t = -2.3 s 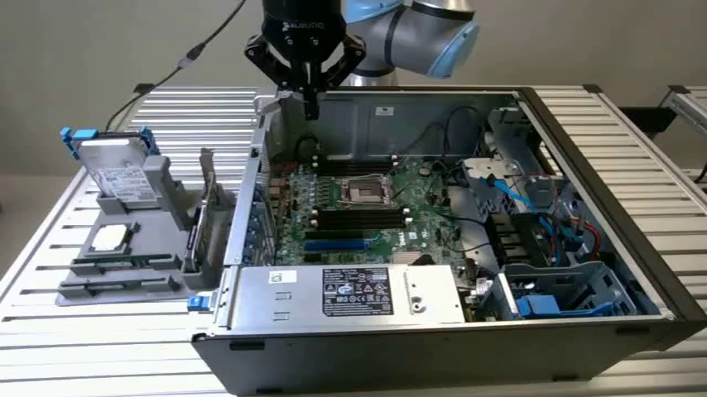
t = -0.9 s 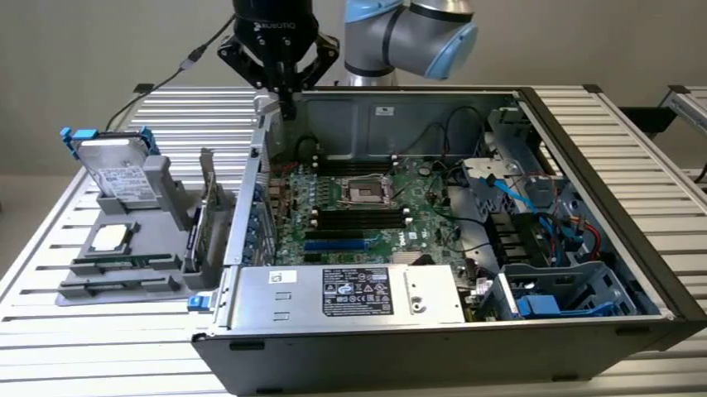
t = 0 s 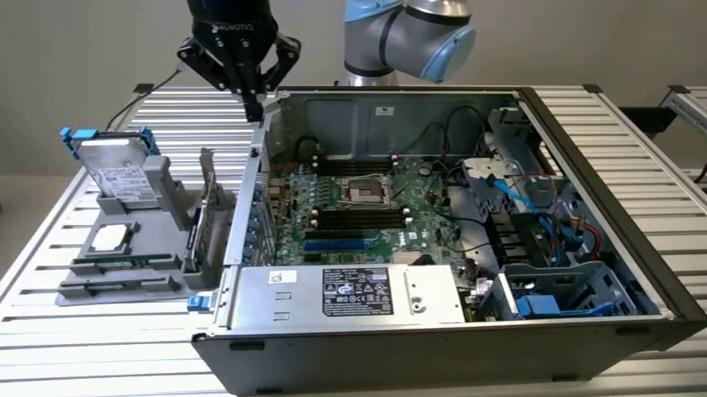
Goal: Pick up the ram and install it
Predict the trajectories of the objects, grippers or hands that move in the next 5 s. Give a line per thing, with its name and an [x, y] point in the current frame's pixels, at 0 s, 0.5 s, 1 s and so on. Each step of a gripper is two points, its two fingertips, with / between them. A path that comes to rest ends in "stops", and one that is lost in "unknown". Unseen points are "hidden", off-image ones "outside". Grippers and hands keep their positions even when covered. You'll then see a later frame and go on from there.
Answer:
gripper: [256, 116]/[256, 116] [237, 117]/[236, 117] [216, 119]/[216, 119] [195, 121]/[195, 121] [178, 125]/[177, 125] [172, 129]/[172, 129] [163, 131]/[162, 131] [152, 134]/[152, 134] [146, 137]/[146, 137] [142, 140]/[142, 140] [136, 142]/[136, 142]

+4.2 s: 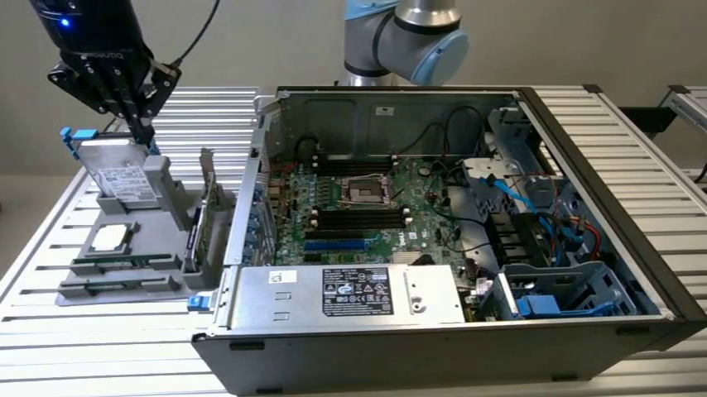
gripper: [144, 138]/[144, 138] [139, 141]/[139, 141] [133, 144]/[133, 144] [125, 146]/[125, 146] [116, 149]/[116, 149] [108, 154]/[108, 154] [103, 163]/[103, 163] [98, 175]/[98, 175] [95, 189]/[94, 189] [94, 199]/[94, 199] [93, 205]/[93, 205]

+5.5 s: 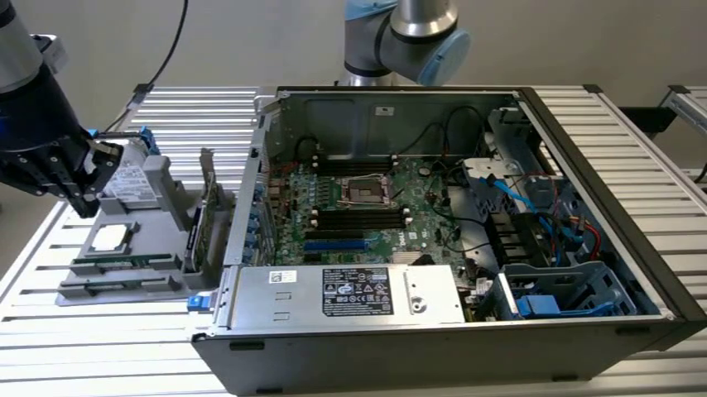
gripper: [89, 210]/[89, 210] [94, 212]/[93, 212] [95, 213]/[95, 213] [95, 213]/[95, 213] [95, 213]/[95, 213] [95, 214]/[95, 214] [95, 216]/[95, 216] [95, 218]/[95, 218] [96, 220]/[96, 220] stops

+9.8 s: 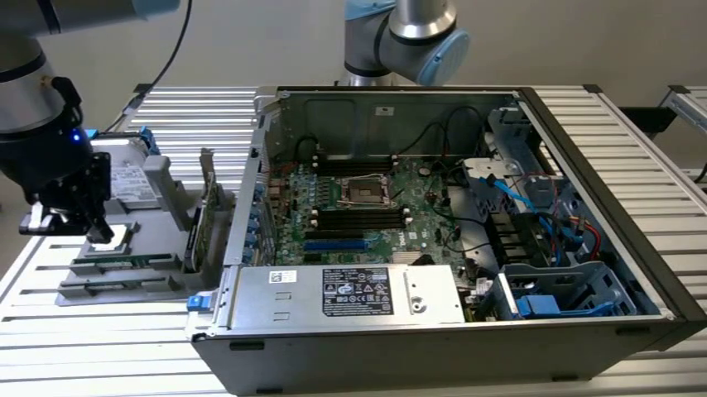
gripper: [101, 239]/[101, 239] [101, 239]/[101, 239] [102, 239]/[102, 239] [103, 235]/[100, 243] [106, 231]/[99, 249] [108, 236]/[101, 253] [109, 240]/[102, 257] [110, 245]/[104, 262] [112, 249]/[106, 266] [114, 254]/[108, 271] [113, 267]/[107, 284]

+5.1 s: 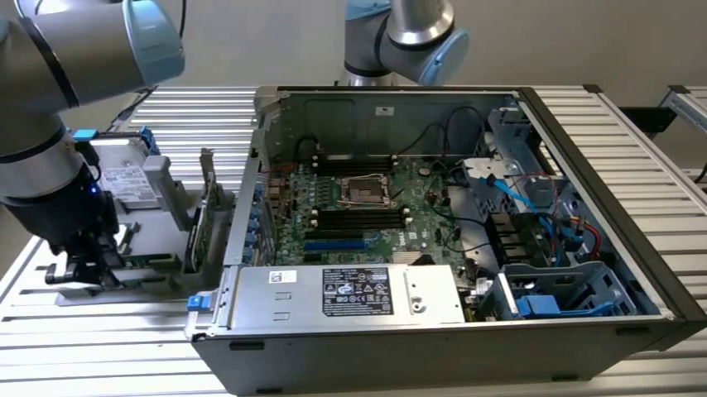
gripper: [114, 268]/[108, 285] [117, 271]/[111, 288] [120, 274]/[114, 291] [123, 277]/[118, 295] [124, 278]/[119, 295] [125, 277]/[120, 294] [125, 277]/[120, 294] [125, 280]/[121, 292] stops

